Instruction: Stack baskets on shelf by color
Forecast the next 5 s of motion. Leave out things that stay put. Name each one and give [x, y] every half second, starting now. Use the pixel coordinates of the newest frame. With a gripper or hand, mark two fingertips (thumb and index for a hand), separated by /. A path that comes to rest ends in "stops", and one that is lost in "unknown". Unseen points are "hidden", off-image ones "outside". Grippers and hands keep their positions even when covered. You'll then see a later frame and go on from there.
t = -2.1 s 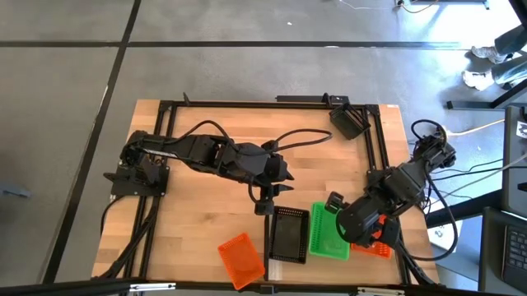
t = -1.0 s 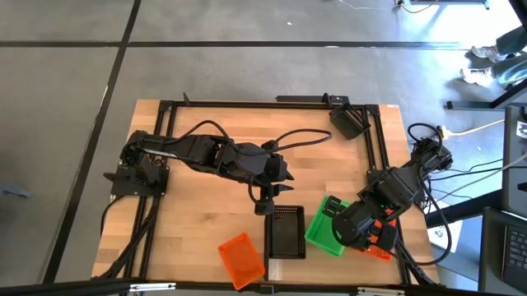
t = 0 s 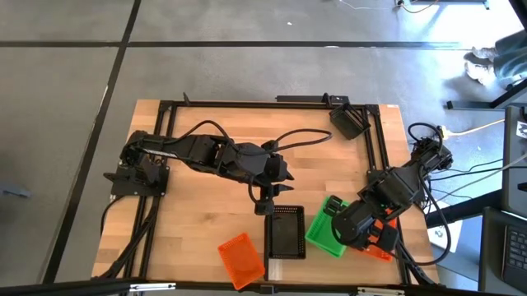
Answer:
green plastic basket: [332, 227] [332, 228] [332, 228] [331, 227] [330, 226] [330, 226] [331, 225] [331, 226] [331, 230] [332, 235] [332, 238]
robot's left gripper: [294, 180]/[293, 188] [294, 180]/[293, 188] [294, 180]/[294, 188] [294, 180]/[294, 188] [294, 180]/[294, 188] [294, 180]/[294, 188] [293, 180]/[293, 188] [287, 180]/[286, 188] [283, 181]/[282, 189] [282, 181]/[281, 189] [278, 179]/[278, 187]
robot's right gripper: [350, 235]/[348, 234] [351, 236]/[347, 233] [353, 239]/[349, 236] [351, 238]/[351, 238] [349, 236]/[349, 236] [348, 235]/[348, 235] [340, 225]/[340, 225] [322, 192]/[322, 192] [328, 189]/[328, 189] [326, 201]/[326, 201] [324, 198]/[324, 198]

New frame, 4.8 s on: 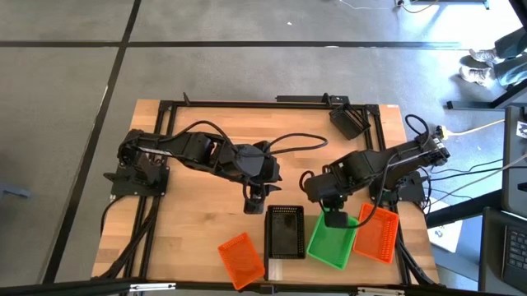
orange plastic basket: [241, 261] [241, 261] [241, 261] [241, 261] [241, 261] [241, 261] [241, 261] [238, 265] [219, 242] [248, 185] [275, 132]
robot's left gripper: [282, 181]/[281, 189] [264, 173]/[264, 181] [231, 199]/[234, 206] [230, 230]/[235, 235] [231, 240]/[235, 245] [227, 239]/[230, 244] [228, 241]/[230, 246] [227, 248]/[227, 248] [206, 222]/[206, 222] [237, 157]/[237, 157] [253, 119]/[253, 119]
robot's right gripper: [326, 205]/[326, 205] [322, 185]/[322, 185] [337, 182]/[337, 182] [345, 191]/[345, 191] [347, 199]/[347, 199] [347, 199]/[347, 199] [346, 199]/[346, 199] [346, 198]/[346, 198] [346, 199]/[346, 199] [328, 177]/[328, 169] [297, 146]/[300, 138]

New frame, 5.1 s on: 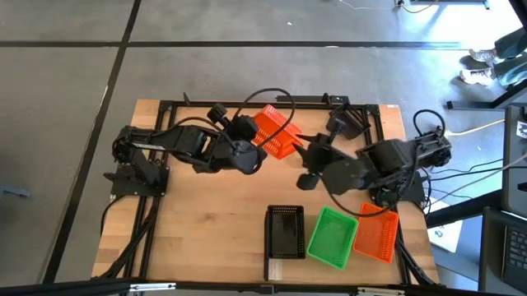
orange plastic basket: [277, 132] [276, 133] [278, 136] [280, 140] [283, 127] [304, 130] [337, 164] [373, 214] [392, 232] [387, 230] [384, 232]
robot's left gripper: [255, 118]/[255, 118] [257, 122]/[257, 122] [260, 125]/[260, 125] [261, 124]/[265, 129] [262, 129]/[265, 135] [250, 123]/[254, 128] [231, 114]/[235, 120] [231, 113]/[234, 118] [231, 109]/[234, 114] [234, 105]/[238, 110] [235, 105]/[239, 109]
robot's right gripper: [294, 142]/[297, 135] [290, 133]/[294, 126] [291, 125]/[291, 125] [291, 126]/[291, 126] [299, 118]/[299, 118] [321, 119]/[321, 119] [344, 152]/[344, 152] [376, 207]/[376, 207] [377, 216]/[377, 216] [373, 213]/[373, 213] [370, 221]/[370, 221]

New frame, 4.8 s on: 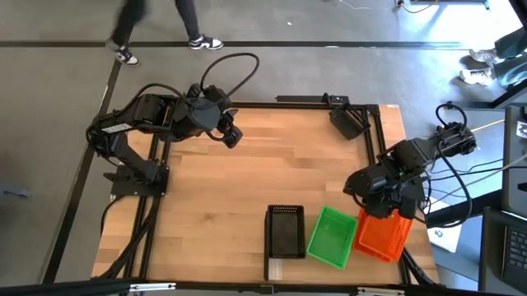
orange plastic basket: [385, 231] [382, 233] [379, 234] [377, 234] [380, 235] [388, 242] [381, 239] [381, 237] [384, 235] [388, 233] [389, 232]

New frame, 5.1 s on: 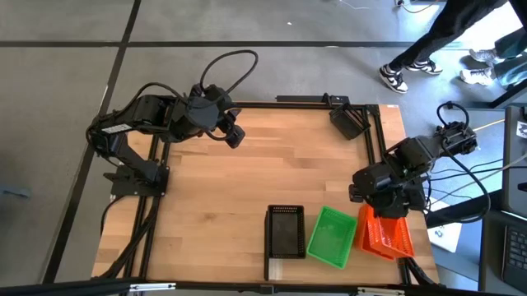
orange plastic basket: [389, 232] [380, 231] [380, 231] [380, 231] [380, 231] [375, 229] stops
robot's left gripper: [238, 104]/[242, 109] [238, 104]/[242, 109] [238, 104]/[242, 109] [239, 106]/[243, 111] [240, 107]/[243, 112] [241, 107]/[245, 112] [274, 102]/[275, 108] [276, 81]/[276, 86] [274, 77]/[274, 82] stops
robot's right gripper: [378, 217]/[377, 217] [372, 218]/[368, 217] [372, 216]/[369, 214] [369, 216]/[369, 216] [369, 217]/[369, 217] [365, 209]/[365, 209] [355, 176]/[355, 176] [363, 128]/[363, 128] [359, 109]/[359, 109] [347, 115]/[347, 115] [332, 124]/[335, 122]

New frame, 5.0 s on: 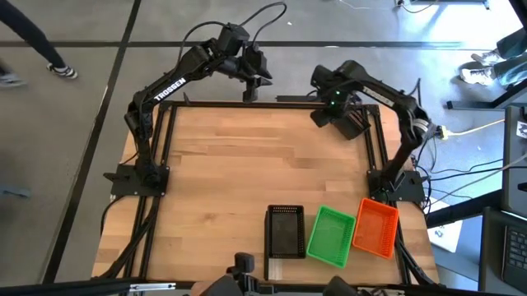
hand on the left: [224, 290]/[222, 280] [224, 289]/[222, 277] [229, 286]/[228, 272] [231, 283]/[230, 270] [233, 281]/[232, 268] [233, 281]/[232, 268] [233, 281]/[232, 268] [233, 281]/[232, 268] [233, 281]/[232, 268] [233, 282]/[232, 269] [231, 286]/[233, 272]
robot's right gripper: [332, 124]/[335, 122] [339, 127]/[343, 125] [348, 126]/[352, 125] [341, 134]/[345, 133] [342, 133]/[345, 133] [344, 130]/[348, 130] [344, 134]/[348, 133] [346, 132]/[349, 131] [344, 136]/[347, 134] [346, 140]/[346, 140] [336, 135]/[336, 135]

